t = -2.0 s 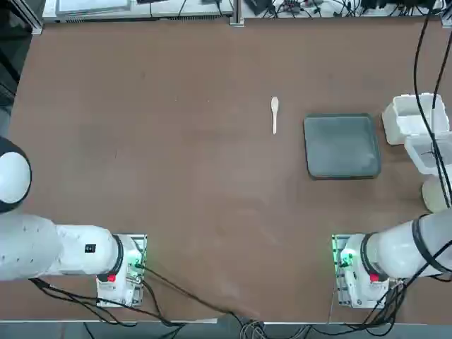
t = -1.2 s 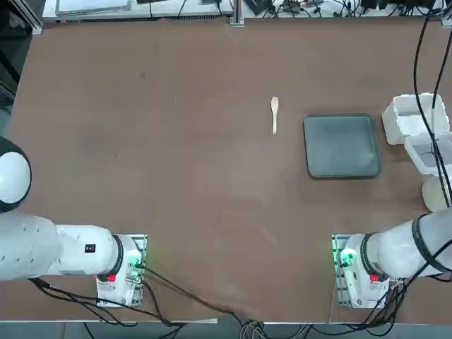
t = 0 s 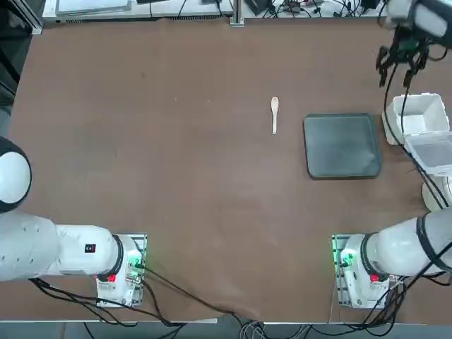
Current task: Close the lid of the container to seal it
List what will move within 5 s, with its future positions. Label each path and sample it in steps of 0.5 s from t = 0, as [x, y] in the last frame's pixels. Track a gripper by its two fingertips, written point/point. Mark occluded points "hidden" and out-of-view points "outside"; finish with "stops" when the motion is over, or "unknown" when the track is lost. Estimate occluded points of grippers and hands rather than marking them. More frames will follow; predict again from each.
white plastic container with hinged lid: [422, 132] [422, 132] [422, 132] [422, 132] [422, 132] [422, 132] [422, 132] [422, 132] [421, 128] [420, 122] [419, 117]
right gripper: [381, 86]/[406, 87] [373, 121]/[386, 122] [373, 145]/[378, 144] [381, 154]/[386, 152] [389, 162]/[394, 160] [399, 170]/[404, 168] [410, 177]/[415, 175] [413, 176]/[418, 174] [418, 162]/[423, 160] [425, 144]/[430, 141] [432, 125]/[436, 122]

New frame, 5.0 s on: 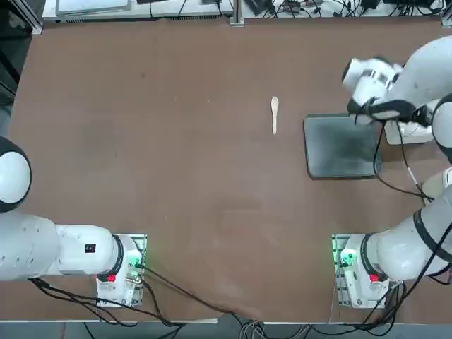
right gripper: [432, 125]/[436, 122] [444, 100]/[447, 98] [446, 88]/[450, 87] [441, 90]/[446, 90] [434, 94]/[440, 93] [428, 97]/[433, 96] [424, 101]/[429, 100] [423, 102]/[428, 101] [423, 101]/[428, 100] [422, 102]/[427, 101] [428, 89]/[434, 89]

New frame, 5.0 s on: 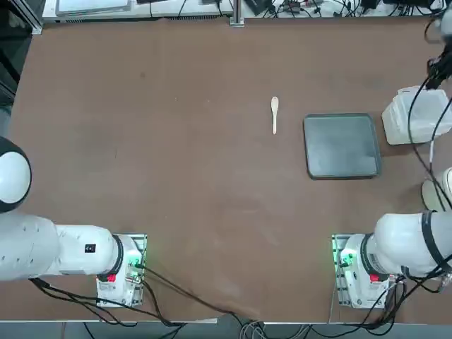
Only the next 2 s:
right gripper: [428, 89]/[434, 89] [433, 55]/[439, 55] [417, 35]/[433, 36] [394, 26]/[417, 28] [382, 25]/[408, 25]

